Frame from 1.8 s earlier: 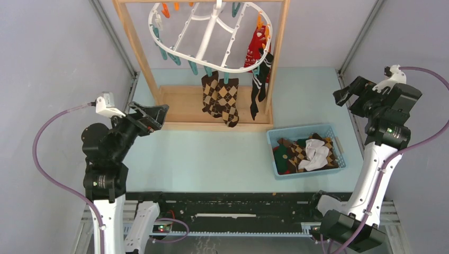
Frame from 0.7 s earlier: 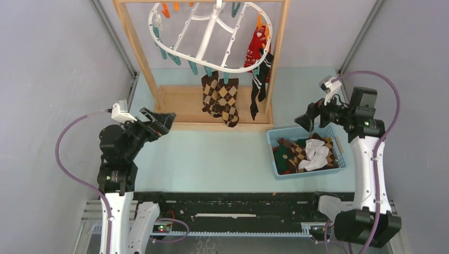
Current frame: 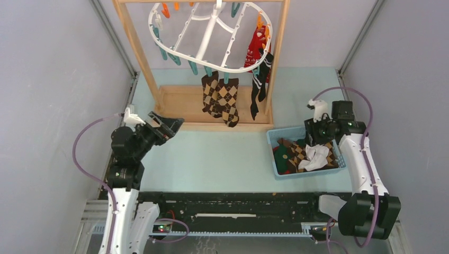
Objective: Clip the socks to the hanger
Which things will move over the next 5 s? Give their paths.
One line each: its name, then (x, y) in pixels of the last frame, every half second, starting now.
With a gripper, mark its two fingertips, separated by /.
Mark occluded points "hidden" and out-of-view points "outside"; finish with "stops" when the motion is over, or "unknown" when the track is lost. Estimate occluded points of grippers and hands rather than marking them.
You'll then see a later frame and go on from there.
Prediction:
white sock with black stripes: (315, 149) (315, 149) (315, 149) (314, 145) (314, 139) (308, 143) (300, 151) (295, 153) (295, 144) (287, 142) (270, 147)
robot's left gripper: (172, 127)/(183, 119) (184, 127)/(195, 121) (184, 129)/(195, 124) (185, 129)/(196, 124) (193, 130)/(203, 128) (219, 132)/(230, 139) (221, 130)/(232, 138) (223, 129)/(235, 137) (226, 132)/(238, 140) (231, 125)/(241, 135) (241, 134)/(246, 136)
robot's right gripper: (305, 142)/(314, 138) (306, 151)/(314, 148) (307, 142)/(315, 140) (308, 144)/(309, 144) (320, 135)/(320, 135) (312, 133)/(312, 133) (300, 146)/(307, 144) (303, 147)/(314, 144) (299, 148)/(299, 148) (294, 139)/(294, 139) (276, 144)/(276, 144)

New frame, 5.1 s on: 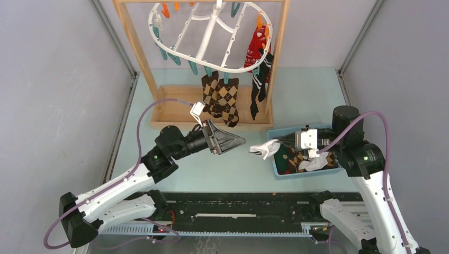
white sock with black stripes: (265, 149) (262, 139) (260, 138) (258, 140) (253, 144) (234, 158) (220, 169) (231, 155) (239, 147) (242, 147) (246, 147)
robot's left gripper: (241, 138)/(245, 140) (243, 142)/(244, 132) (248, 144)/(244, 128) (250, 144)/(247, 131) (250, 136)/(250, 136) (242, 138)/(242, 138) (230, 155)/(230, 155) (236, 149)/(236, 149) (242, 145)/(242, 145) (246, 143)/(246, 143) (248, 148)/(248, 148)
robot's right gripper: (273, 139)/(273, 139) (268, 130)/(268, 130) (266, 128)/(266, 128) (263, 132)/(263, 132) (264, 136)/(264, 136) (267, 179)/(265, 158) (259, 159)/(262, 147) (253, 151)/(254, 143) (249, 146)/(249, 139) (249, 141)/(247, 135) (249, 135)/(249, 135)

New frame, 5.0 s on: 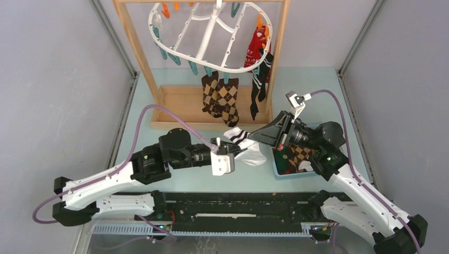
white sock with black stripes: (246, 147) (250, 144) (253, 142) (252, 142) (250, 141) (237, 147) (221, 153) (214, 152) (210, 149) stops
wooden stand with white clip hanger: (212, 72) (212, 72) (212, 72) (212, 72) (212, 72) (212, 72) (212, 72) (212, 72) (212, 72) (214, 72) (233, 73)
robot's left gripper: (248, 148)/(248, 148) (237, 144)/(242, 161) (218, 135)/(225, 148) (234, 139)/(240, 145) (235, 136)/(236, 136) (227, 136)/(227, 136) (215, 142)/(215, 142) (205, 139)/(205, 139) stops
robot's right gripper: (249, 135)/(249, 135) (254, 132)/(254, 132) (255, 135)/(255, 135) (252, 136)/(252, 136) (251, 137)/(251, 137) (260, 130)/(266, 112) (275, 102)/(288, 93) (266, 79)/(280, 72) (269, 69)/(277, 66) (273, 65)/(278, 64) (295, 63)/(300, 62)

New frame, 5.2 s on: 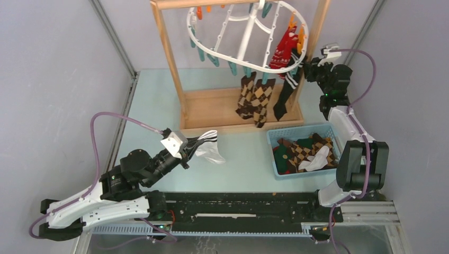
white sock with black stripes: (209, 147) (212, 149) (215, 149) (219, 147) (233, 149) (246, 154) (254, 154) (257, 154) (259, 155) (261, 156) (266, 147)
wooden stand with white clip hanger: (243, 74) (258, 75) (262, 75) stops
robot's left gripper: (204, 138)/(204, 138) (208, 141)/(208, 141) (209, 141)/(209, 141) (215, 138)/(215, 138) (229, 137)/(229, 137) (246, 144)/(246, 144) (252, 142)/(252, 142) (253, 142)/(253, 142) (252, 127)/(257, 137) (249, 121)/(259, 132) (242, 103)/(255, 109)
robot's right gripper: (305, 62)/(309, 61) (323, 59)/(326, 58) (327, 57)/(339, 53) (336, 79)/(353, 72) (301, 139)/(311, 121) (272, 161)/(275, 142) (259, 150)/(263, 135) (260, 142)/(260, 142) (258, 152)/(258, 152) (266, 145)/(266, 145) (274, 131)/(274, 131)

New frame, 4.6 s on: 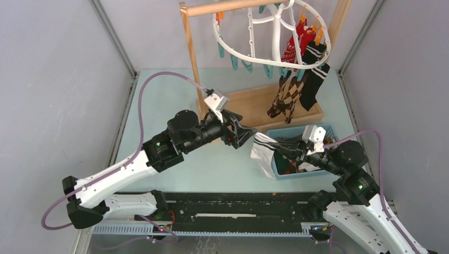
white sock with black stripes: (263, 153) (267, 145) (272, 136) (267, 141) (258, 149) (254, 154) (250, 159) (251, 164) (252, 168) stops
robot's left gripper: (243, 118)/(257, 130) (245, 94)/(258, 97) (258, 88)/(270, 89) (254, 104)/(266, 112) (247, 130)/(254, 145) (255, 139)/(255, 139) (252, 147)/(252, 147) (253, 157)/(253, 157) (253, 158)/(253, 158) (254, 157)/(254, 157) (256, 144)/(255, 154)
robot's right gripper: (270, 141)/(270, 141) (274, 130)/(274, 130) (279, 123)/(279, 123) (278, 123)/(278, 123) (263, 137)/(263, 137) (260, 141)/(260, 141) (259, 163)/(259, 148) (257, 167)/(256, 152) (257, 166)/(256, 154) (256, 166)/(256, 159) (257, 162)/(257, 162)

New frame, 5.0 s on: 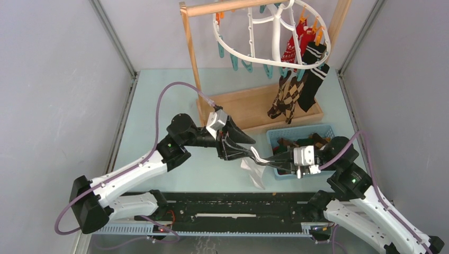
white sock with black stripes: (254, 167) (264, 151) (272, 137) (273, 137) (273, 137) (273, 137) (273, 137) (273, 135) (270, 124) (263, 113) (266, 107)
robot's left gripper: (255, 142)/(255, 153) (240, 109)/(245, 115) (249, 82)/(257, 83) (261, 78)/(273, 80) (262, 73)/(276, 74) (264, 65)/(276, 66) (266, 65)/(274, 66) (268, 66)/(272, 66) (264, 62)/(269, 62) stops
robot's right gripper: (258, 162)/(258, 162) (269, 139)/(269, 139) (275, 123)/(275, 123) (276, 122)/(276, 122) (277, 121)/(277, 121) (277, 121)/(277, 121) (277, 121)/(277, 121) (277, 120)/(277, 120) (272, 111)/(272, 111) (268, 94)/(268, 94) (271, 90)/(271, 90)

